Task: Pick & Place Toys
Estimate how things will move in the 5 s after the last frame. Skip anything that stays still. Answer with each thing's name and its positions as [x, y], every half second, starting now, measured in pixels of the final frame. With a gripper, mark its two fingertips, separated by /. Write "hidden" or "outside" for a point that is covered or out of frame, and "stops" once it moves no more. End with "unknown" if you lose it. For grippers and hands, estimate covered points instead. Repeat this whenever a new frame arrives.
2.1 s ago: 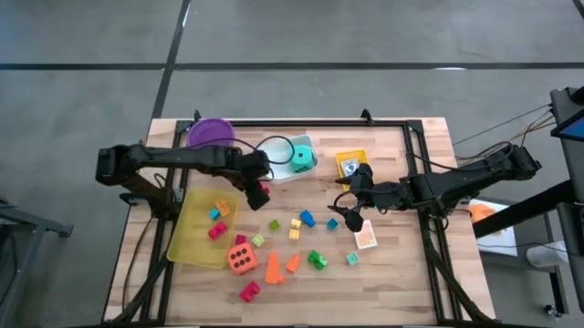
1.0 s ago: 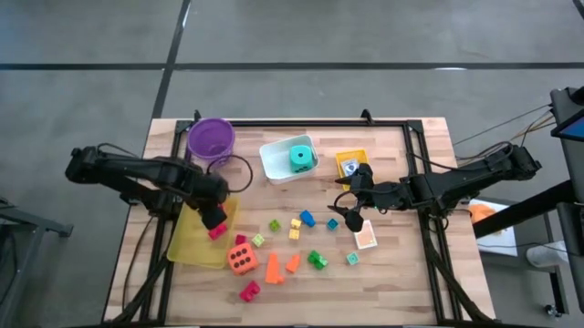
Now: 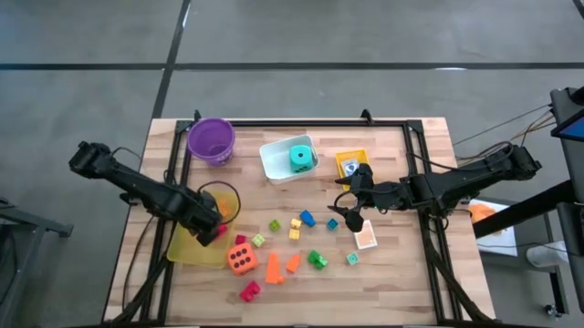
robot's left gripper: [197, 224]/[199, 226] [201, 225]/[203, 227] [204, 228]/[206, 229] [203, 227]/[207, 231] [200, 226]/[209, 235] [200, 223]/[208, 232] [213, 224]/[221, 234] [230, 226]/[238, 236] [232, 218]/[241, 226] [240, 219]/[248, 226] [250, 220]/[258, 227]

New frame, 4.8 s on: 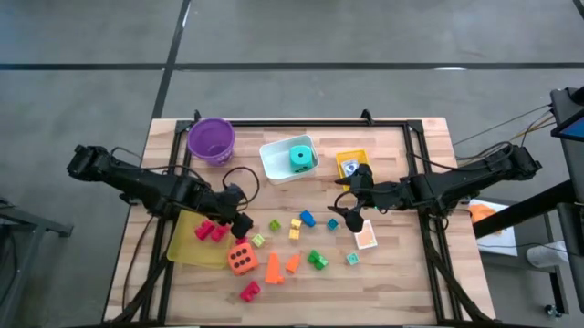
robot's left gripper: [244, 220]/[252, 227] [252, 227]/[260, 234] [262, 244]/[267, 252] [251, 240]/[256, 251] [242, 232]/[248, 248] [239, 240]/[243, 256] [243, 253]/[247, 269] stops

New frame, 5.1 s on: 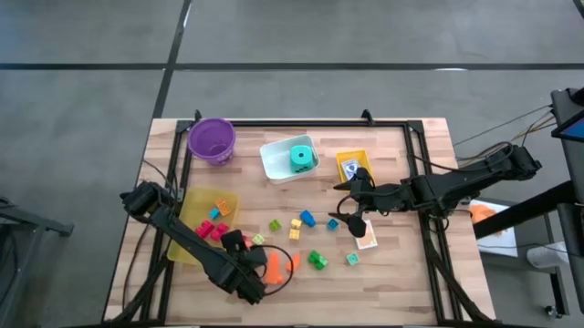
pink building block: [203, 230] [203, 230] [203, 230] [203, 230] [203, 230] [203, 230] [203, 230] [203, 230] [202, 226] [199, 219] [199, 219]
large orange die: [247, 256] [247, 256] [247, 256] [247, 255] [246, 254] [245, 252] [243, 249] [243, 248] [242, 244] [240, 236] [242, 237]
translucent yellow tray: [204, 228] [204, 228] [204, 228] [204, 228] [204, 228] [204, 228] [204, 228] [204, 228] [203, 224] [200, 216] [200, 216]
pink building block: [219, 231] [219, 231] [219, 231] [219, 231] [219, 231] [219, 231] [219, 231] [219, 231] [218, 228] [215, 219] [215, 219]
small magenta cube: [241, 240] [241, 240] [241, 240] [241, 239] [241, 239] [241, 239] hidden hidden hidden hidden [236, 224]
robot's left gripper: [243, 253]/[247, 269] [244, 256]/[247, 263] [246, 254]/[249, 261] [248, 252]/[251, 258] [250, 253]/[250, 253] [248, 266]/[249, 266] [248, 259]/[254, 275] [249, 258]/[254, 273] [249, 252]/[254, 267] [242, 243]/[249, 259] [246, 245]/[251, 261]
robot's right gripper: [328, 214]/[333, 189] [328, 214]/[333, 190] [328, 215]/[333, 190] [328, 215]/[332, 190] [328, 215]/[332, 190] [328, 215]/[332, 191] [328, 218]/[332, 193] [329, 218]/[332, 193] [329, 214]/[333, 188] [335, 201]/[342, 177] [332, 205]/[339, 181]

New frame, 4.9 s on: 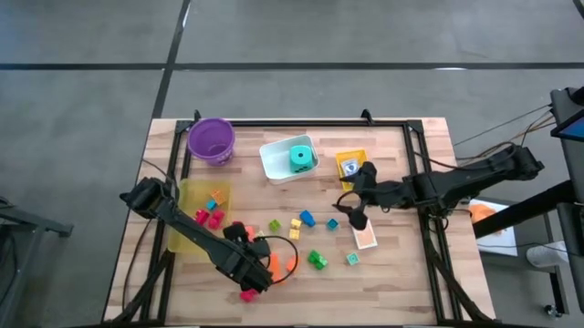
robot's left gripper: [246, 245]/[251, 261] [242, 245]/[247, 261] [249, 246]/[252, 264] [245, 239]/[249, 256] [237, 234]/[242, 250] [242, 240]/[245, 257] [239, 244]/[244, 261] [242, 244]/[246, 262] [241, 240]/[245, 256] [240, 235]/[245, 250] [243, 241]/[244, 245]

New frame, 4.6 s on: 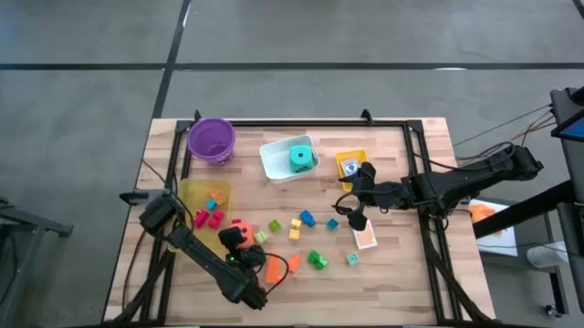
large orange die: [241, 235] [242, 234] [244, 232] [245, 231] [252, 211] [258, 191] [275, 190] [293, 210] [301, 197] [302, 202] [303, 201]
blue building block: [308, 219] [308, 219] [308, 219] [308, 219] [308, 219] [308, 219] [309, 219] [314, 220] [317, 222] stops
robot's left gripper: [240, 236]/[245, 249] [244, 241]/[245, 245] [247, 245]/[247, 246] [247, 238]/[247, 238] [249, 219]/[249, 219] [257, 197]/[257, 197] [273, 175]/[273, 175] [276, 164]/[276, 164] [282, 182]/[282, 182] [275, 185]/[278, 197] [268, 197]/[269, 201]

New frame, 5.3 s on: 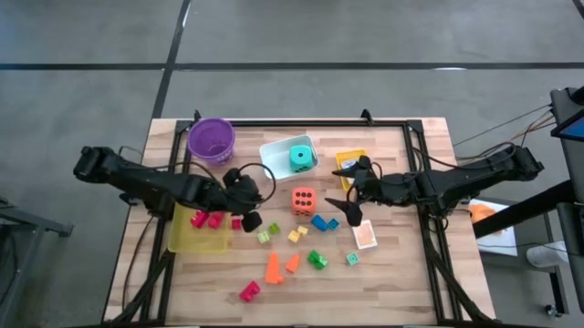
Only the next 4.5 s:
large orange die: [303, 201] [303, 201] [303, 201] [303, 201] [303, 201] [302, 201] [297, 196] [293, 199] stops
robot's left gripper: [262, 197]/[264, 199] [261, 195]/[262, 197] [261, 195]/[262, 197] [257, 195]/[258, 198] [263, 204]/[264, 210] [263, 196]/[265, 213] [261, 195]/[264, 212] stops
robot's right gripper: [325, 198]/[332, 174] [330, 204]/[331, 177] [321, 208]/[310, 194] [319, 199]/[307, 189] [317, 215]/[302, 204] [318, 212]/[301, 204] [308, 208]/[293, 195] [296, 211]/[288, 190] stops

